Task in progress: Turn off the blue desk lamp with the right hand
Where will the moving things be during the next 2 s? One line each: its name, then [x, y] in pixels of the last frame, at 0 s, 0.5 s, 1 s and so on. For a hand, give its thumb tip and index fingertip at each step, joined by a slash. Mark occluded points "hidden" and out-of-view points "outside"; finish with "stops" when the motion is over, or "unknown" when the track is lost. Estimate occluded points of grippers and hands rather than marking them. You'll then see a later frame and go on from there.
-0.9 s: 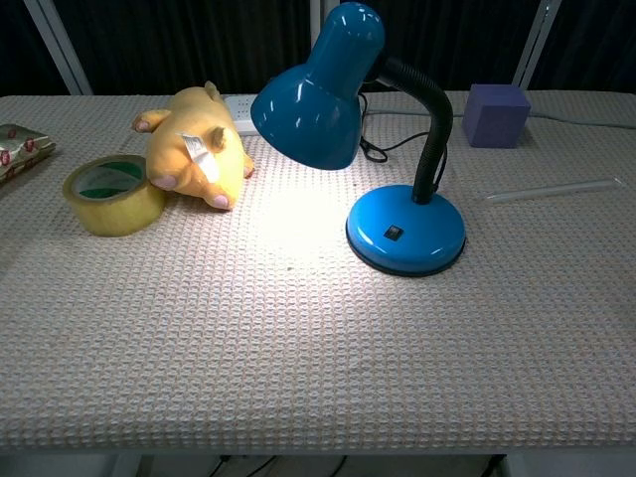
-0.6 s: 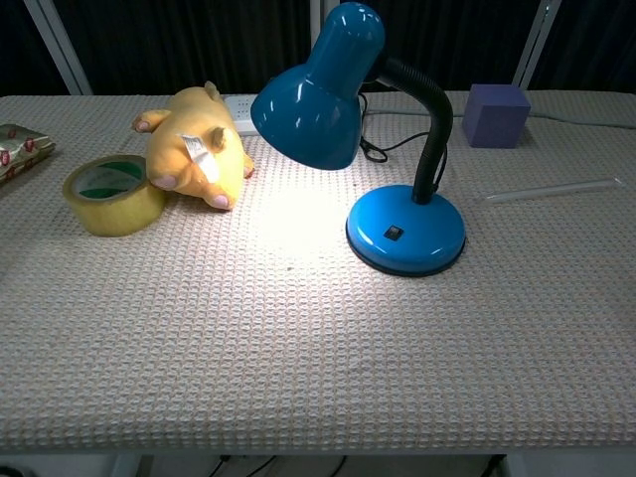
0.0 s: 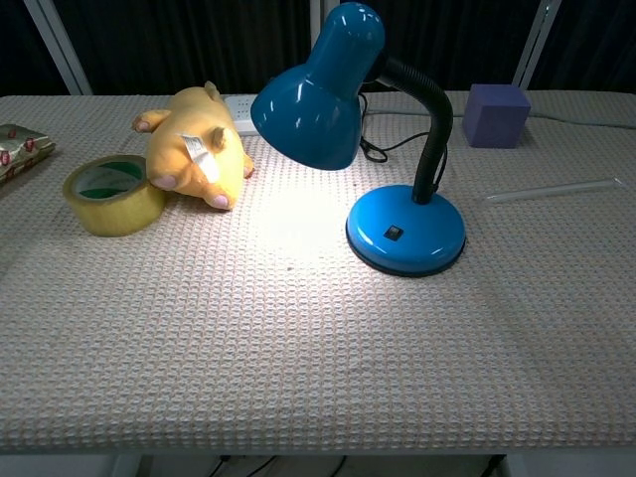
right robot hand: outside [505, 291]/[443, 217] [462, 294]/[396, 232] [452, 292]/[390, 235] [453, 298]/[390, 236]

